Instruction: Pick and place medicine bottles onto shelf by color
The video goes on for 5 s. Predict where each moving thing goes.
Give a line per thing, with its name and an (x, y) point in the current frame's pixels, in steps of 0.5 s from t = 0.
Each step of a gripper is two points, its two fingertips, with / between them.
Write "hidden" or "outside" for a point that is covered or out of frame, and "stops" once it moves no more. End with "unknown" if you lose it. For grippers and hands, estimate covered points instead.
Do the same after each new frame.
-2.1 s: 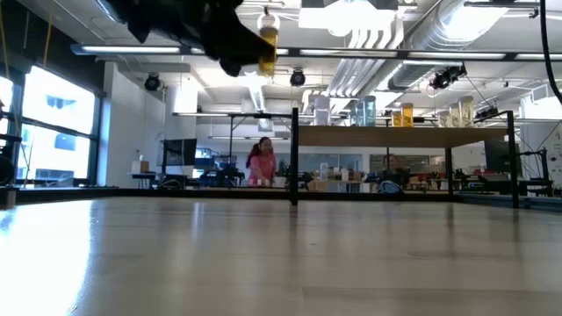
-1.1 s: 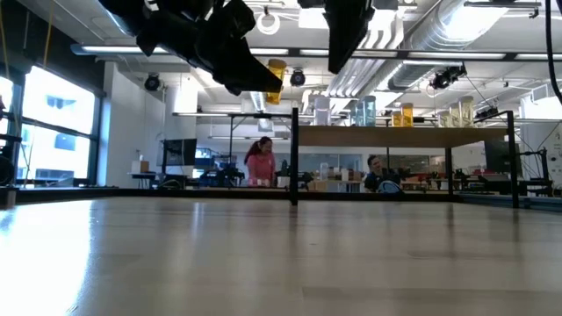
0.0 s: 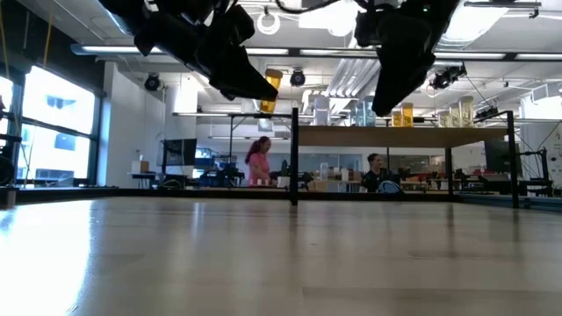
tall amber medicine bottle: (270, 91) (265, 98) (270, 85) (277, 71) (278, 68) (279, 68) (279, 68) (299, 58) (333, 39) (376, 64) (404, 87)
robot's left gripper: (276, 99)/(276, 96) (269, 109)/(269, 106) (279, 89)/(278, 85) (284, 80)/(285, 76) (286, 77)/(286, 73) (286, 77)/(286, 73) (286, 78)/(286, 74) (284, 81)/(285, 77) stops
robot's right gripper: (375, 113)/(379, 117) (322, 74)/(326, 84) (294, 30)/(299, 44) (282, 31)/(287, 44) (271, 46)/(276, 57) (272, 47)/(275, 54) (272, 48)/(275, 54) (283, 45)/(287, 50) (325, 24)/(328, 28) (371, 57)/(376, 60) (399, 82)/(406, 83)

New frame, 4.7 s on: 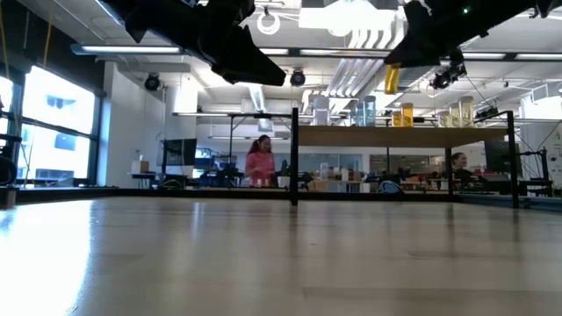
tall amber medicine bottle: (393, 75) (411, 96) (418, 108) stops
robot's left gripper: (283, 83)/(285, 79) (283, 83)/(284, 79) (282, 85)/(283, 80) (282, 85)/(283, 81) (282, 85)/(283, 81) (282, 85)/(283, 81) (282, 85)/(283, 81) (279, 71)/(280, 66) (240, 60)/(238, 51) (202, 86)/(197, 75) (180, 92)/(174, 81)
robot's right gripper: (383, 62)/(389, 65) (408, 89)/(416, 90) (408, 98)/(416, 99) (409, 102)/(418, 103) (409, 102)/(418, 103) (408, 102)/(418, 103) (406, 101)/(420, 103) (397, 72)/(409, 78) (391, 36)/(394, 49) (408, 54)/(403, 68) (421, 70)/(416, 80)

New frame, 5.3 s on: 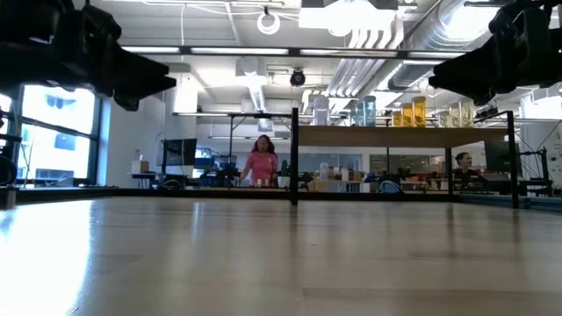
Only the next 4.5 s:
robot's left gripper: (177, 81)/(170, 71) (163, 100)/(158, 91) (158, 101)/(149, 96) stops
robot's right gripper: (431, 72)/(427, 81) (443, 78)/(438, 88) (441, 86)/(438, 94) stops

